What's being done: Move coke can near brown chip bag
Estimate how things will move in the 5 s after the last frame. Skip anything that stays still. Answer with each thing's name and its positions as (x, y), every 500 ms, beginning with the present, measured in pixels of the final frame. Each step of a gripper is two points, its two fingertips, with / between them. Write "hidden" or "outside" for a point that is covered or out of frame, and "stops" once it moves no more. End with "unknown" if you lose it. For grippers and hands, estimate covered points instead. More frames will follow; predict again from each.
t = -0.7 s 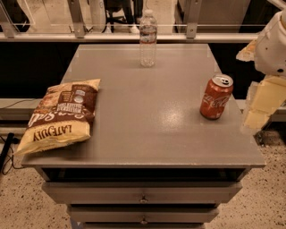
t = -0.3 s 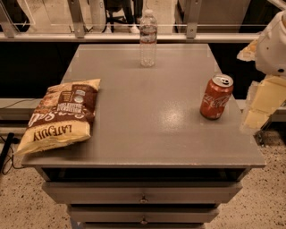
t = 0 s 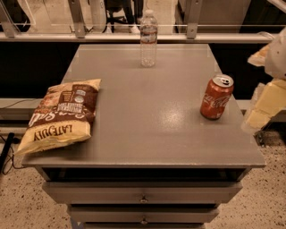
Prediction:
red coke can: (216, 97) (216, 97) (216, 97) (216, 97) (216, 97) (213, 97) (205, 99) (203, 89) (199, 88) (186, 91) (155, 91)
robot gripper: (246, 130)/(249, 60) (239, 126)/(253, 70) (235, 122)/(251, 74) (233, 117)/(247, 75) (230, 111)/(242, 76) (217, 107)/(227, 77) (194, 106)/(203, 86) (191, 97)/(201, 80) (187, 96)/(197, 80) (174, 99)/(183, 82) (144, 99)/(152, 81)

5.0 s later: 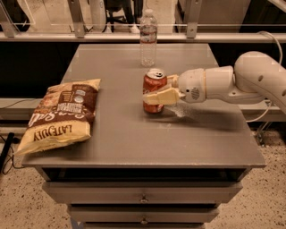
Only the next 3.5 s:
red coke can: (155, 91) (140, 89) (126, 88) (117, 87) (117, 87) (115, 86) stops
robot gripper: (144, 99)/(152, 81) (131, 98)/(138, 80) (117, 97)/(123, 78) (108, 97)/(114, 78) (108, 97)/(114, 78) (106, 98)/(111, 78) (102, 104)/(110, 75) (100, 110)/(110, 72)

